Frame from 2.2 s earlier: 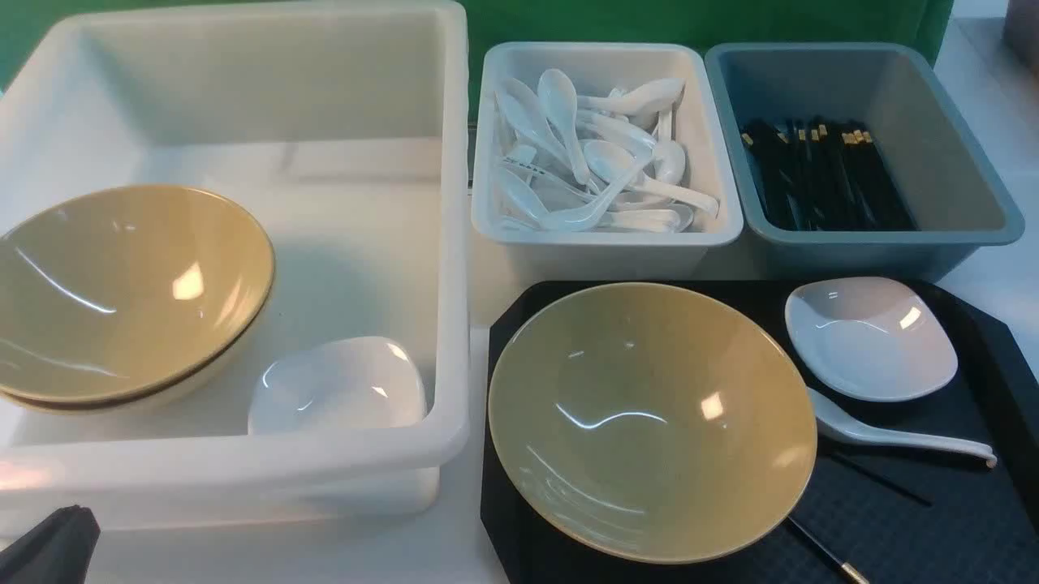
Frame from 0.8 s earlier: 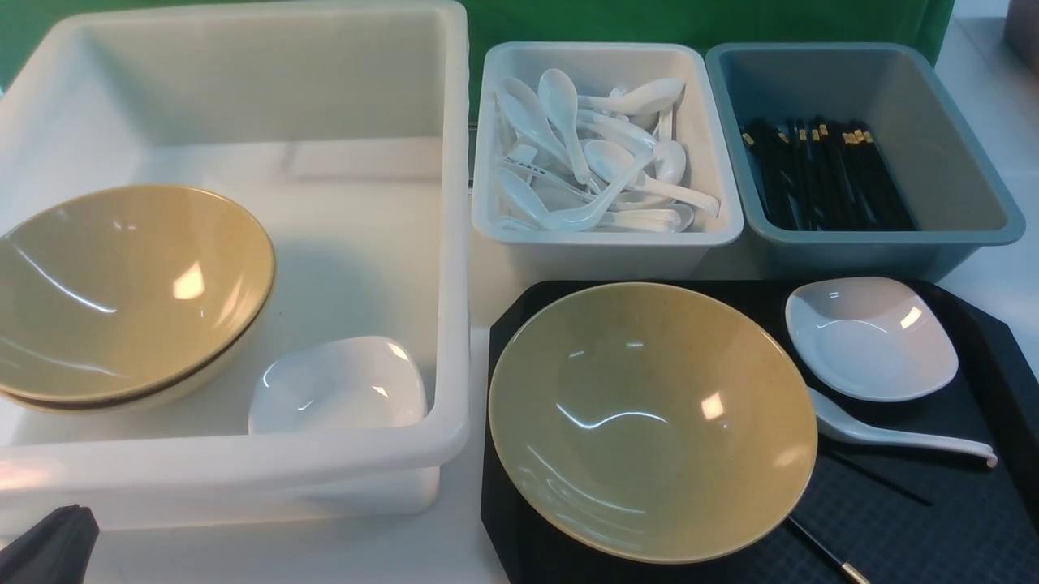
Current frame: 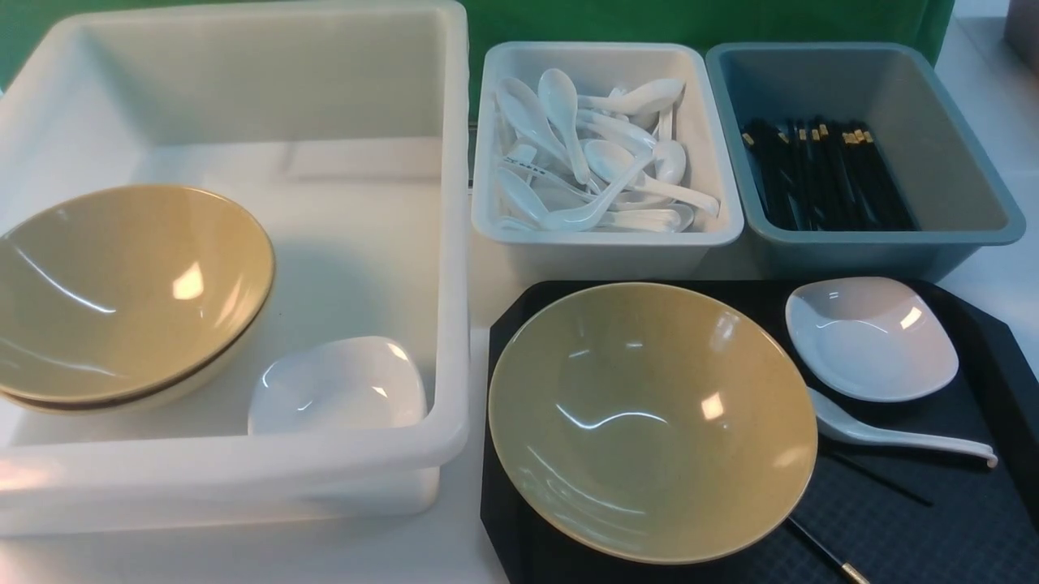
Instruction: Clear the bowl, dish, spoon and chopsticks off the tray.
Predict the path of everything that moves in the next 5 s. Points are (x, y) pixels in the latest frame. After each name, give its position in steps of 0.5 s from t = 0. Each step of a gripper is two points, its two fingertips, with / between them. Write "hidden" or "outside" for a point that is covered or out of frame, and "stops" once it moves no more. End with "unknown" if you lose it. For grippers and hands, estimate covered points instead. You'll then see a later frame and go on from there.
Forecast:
large tan bowl: (653, 422) (653, 422) (653, 422) (653, 422) (654, 423) (673, 430) (685, 432) (685, 432) (692, 433) (669, 412) (428, 281)
robot's left gripper: outside outside outside (571, 314)/(572, 314) (754, 440)/(755, 440) (818, 474)/(819, 474) (678, 358)/(681, 360) (597, 295)/(632, 334) (590, 342)/(613, 368) (638, 295)/(640, 296) (626, 151)/(628, 152)
robot's right gripper: outside outside outside (976, 464)/(981, 462) (972, 460)/(977, 458) stops

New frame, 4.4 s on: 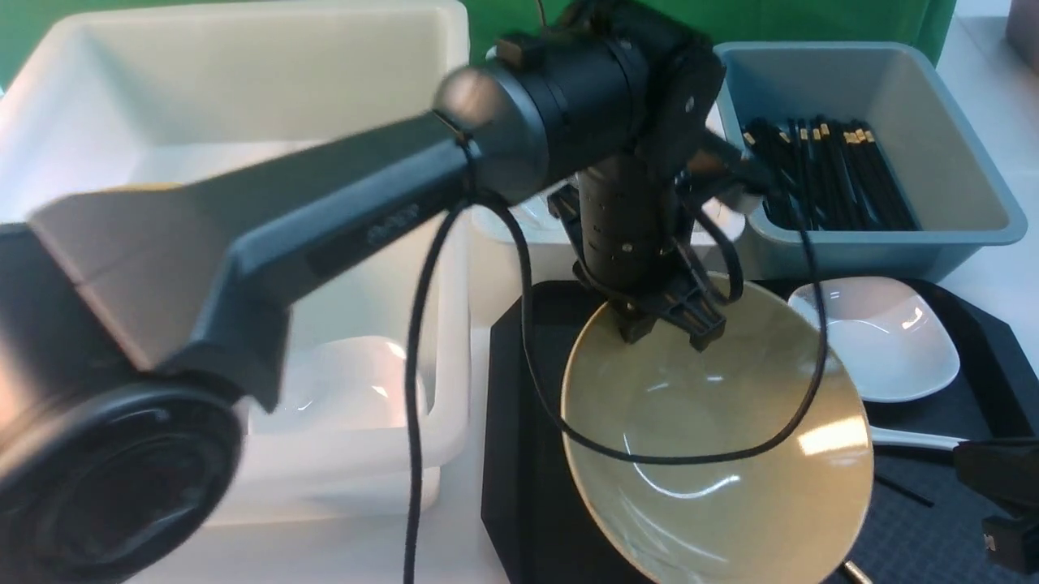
large tan bowl: (718, 438) (476, 307) (235, 176) (86, 191) (118, 266) (127, 277) stops
white soup spoon: (885, 430) (885, 430) (885, 430) (885, 430) (885, 430) (885, 430) (885, 430) (887, 438) (835, 370) (702, 268) (588, 185)
robot's left gripper: (628, 319)/(633, 324) (647, 195)/(648, 197) outside outside outside outside (128, 168)/(128, 168) (224, 497)/(224, 497) (149, 434)/(149, 434) (138, 423)/(138, 423) (149, 431)/(149, 431)
robot's right gripper: (967, 463)/(973, 461) (967, 463)/(973, 461) (966, 463)/(972, 461) (963, 460)/(969, 458) (962, 460)/(969, 458) (960, 457)/(966, 455) (880, 479)/(916, 468) (810, 432)/(846, 420) (781, 347)/(787, 345) outside (692, 51)/(741, 27)

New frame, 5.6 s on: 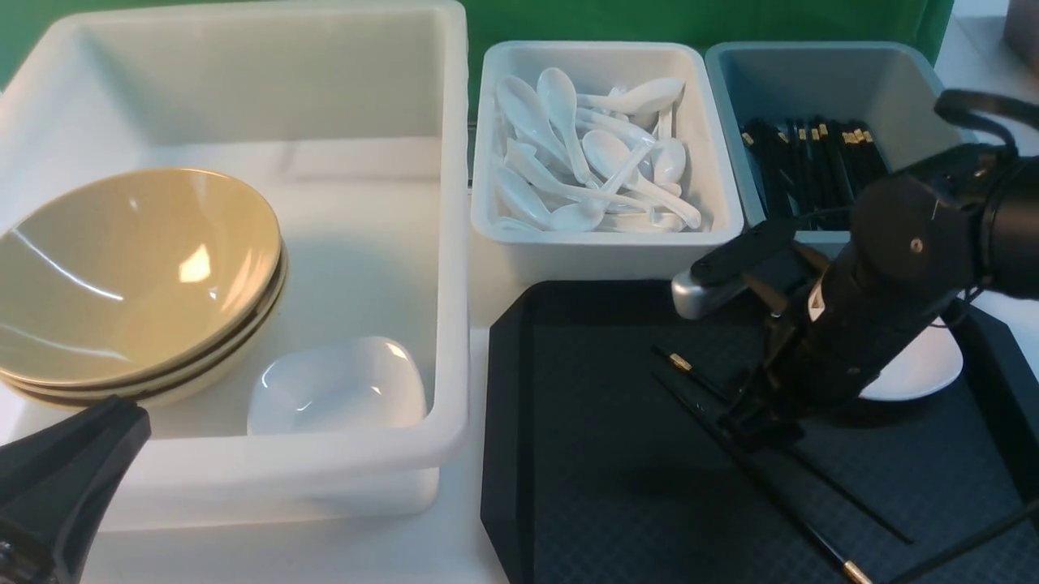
black chopstick with gold band: (782, 444) (769, 457) (760, 479) (762, 486) (763, 485) (771, 366) (868, 74) (843, 106) (807, 180) stops
black chopstick with gold band: (766, 483) (766, 483) (736, 541) (718, 571) stops
robot's left gripper: (134, 414)/(134, 414) (152, 432)/(152, 432) (154, 433)/(154, 433) (146, 426)/(146, 426) (146, 426)/(146, 426) (146, 426)/(146, 426) (143, 423)/(143, 423) (154, 434)/(154, 434) stops
robot's right gripper: (744, 436)/(794, 400) (717, 463)/(762, 430) (750, 460)/(759, 453) (768, 363)/(772, 360) (708, 459)/(732, 438) (724, 372)/(729, 367) outside (887, 31)/(942, 8) (741, 569)/(751, 527) outside (723, 551)/(724, 543)

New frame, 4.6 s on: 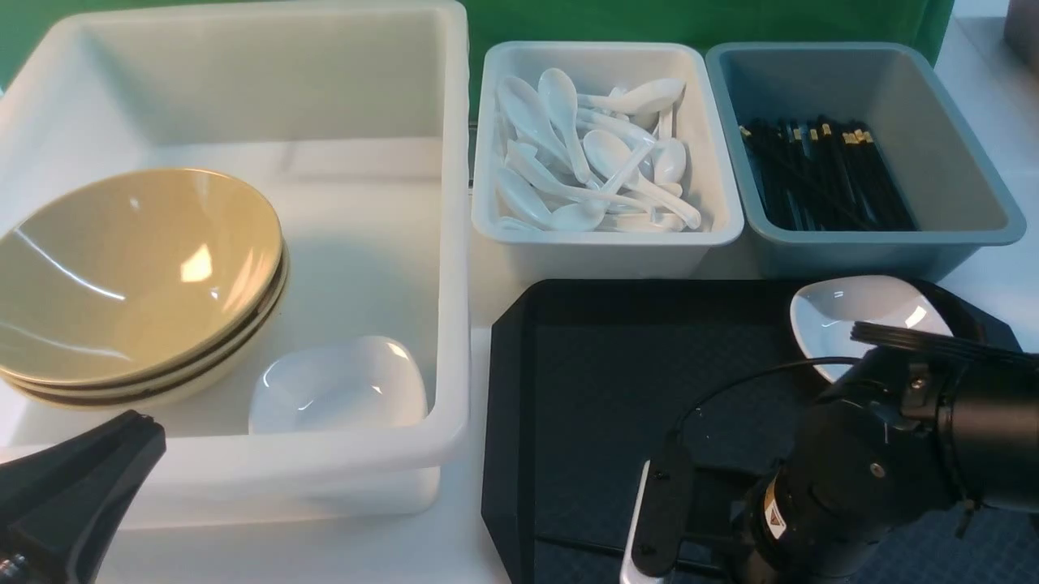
small white dish: (877, 337) (877, 337) (877, 337) (877, 337) (877, 337) (877, 337) (869, 349) (830, 373) (565, 249) (375, 315) (334, 385)
black chopstick with gold band: (807, 180) (807, 180) (807, 180) (807, 180) (807, 180) (795, 179) (782, 178) (782, 178) (782, 178) hidden (782, 178)
black chopstick with gold band: (711, 568) (711, 568) (714, 560) (805, 253) (870, 62) (847, 172) (841, 175) (841, 175) (841, 175) hidden (841, 175)
robot's left gripper: (151, 431)/(151, 431) (150, 430)/(150, 430) (153, 433)/(153, 433) (147, 427)/(147, 427) (141, 421)/(141, 421) (143, 423)/(143, 423) (141, 422)/(141, 422) (141, 422)/(141, 422) (138, 419)/(138, 419) stops
robot's right gripper: outside (719, 560)/(722, 539) (709, 569)/(710, 556) (735, 328)/(739, 318) outside (965, 232)/(1016, 223) (919, 360)/(965, 360) (910, 365)/(926, 363) (733, 197)/(742, 191) (392, 269)/(402, 258) (397, 208)/(433, 160)

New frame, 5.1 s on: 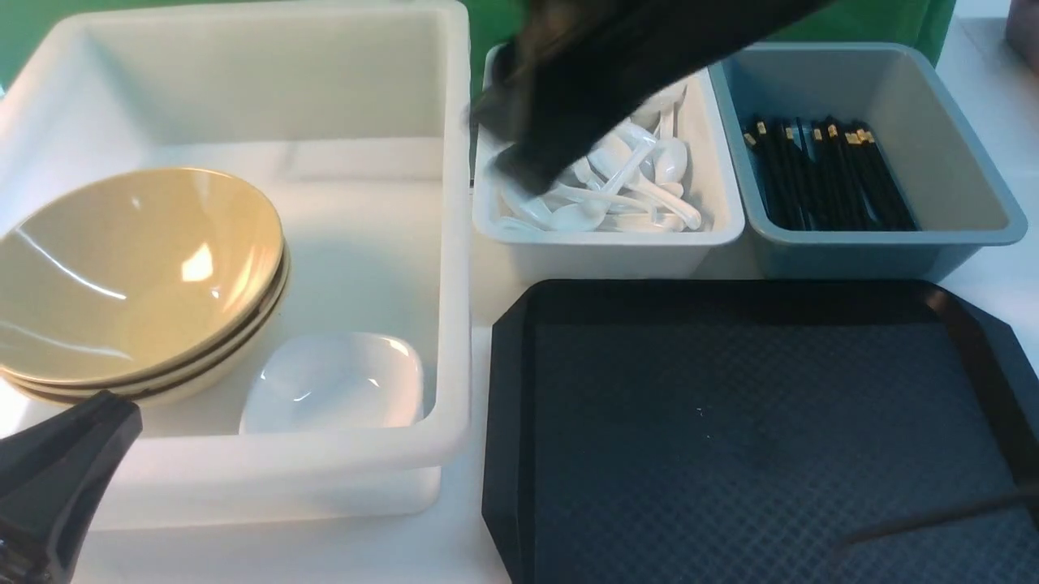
robot's left gripper: (127, 410)/(127, 410) (128, 409)/(128, 409) (128, 409)/(128, 409) (128, 409)/(128, 409) (134, 415)/(134, 415) (134, 415)/(134, 415) (135, 416)/(135, 416) (54, 434)/(54, 434) (96, 530)/(96, 530) (104, 527)/(104, 527) (104, 527)/(104, 527)
robot's right gripper: (489, 129)/(514, 93) (1003, 208)/(1008, 204) (982, 473)/(988, 468) outside outside outside stops

